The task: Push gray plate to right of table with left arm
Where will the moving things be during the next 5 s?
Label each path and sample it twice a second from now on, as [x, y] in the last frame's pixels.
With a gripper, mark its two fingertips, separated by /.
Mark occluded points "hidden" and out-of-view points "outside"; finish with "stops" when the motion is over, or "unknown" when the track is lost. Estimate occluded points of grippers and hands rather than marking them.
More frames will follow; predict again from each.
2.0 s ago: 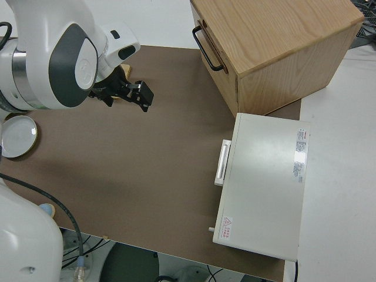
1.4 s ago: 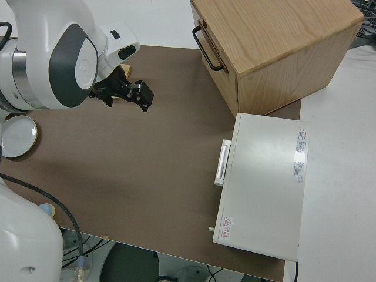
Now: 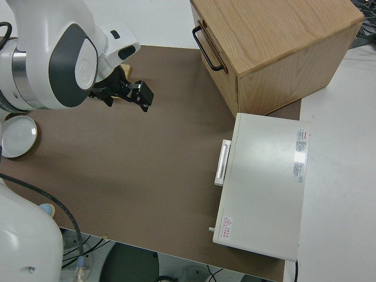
gray plate: [18, 136] [18, 136] [18, 136] [18, 136] [18, 136] [18, 137] [18, 139] [19, 141] [25, 142] [32, 143] [48, 147]
left gripper: outside outside outside outside outside outside outside outside outside [18, 148]/[19, 146] [31, 151]/[31, 149]

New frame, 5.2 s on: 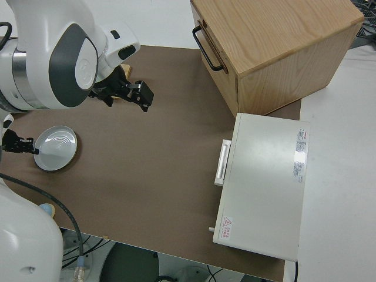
gray plate: [55, 148] [68, 153] [80, 158] [92, 162] [101, 164] [110, 165] [116, 161] stops
left gripper: [39, 153]/[39, 150] [51, 158]/[51, 156] [63, 163]/[63, 161] [74, 168]/[75, 165] [83, 169]/[83, 167] [91, 171]/[91, 168] [97, 168]/[97, 166] [83, 161]/[89, 157] [66, 152]/[80, 147] [49, 142]/[69, 136] [29, 120]/[48, 110]

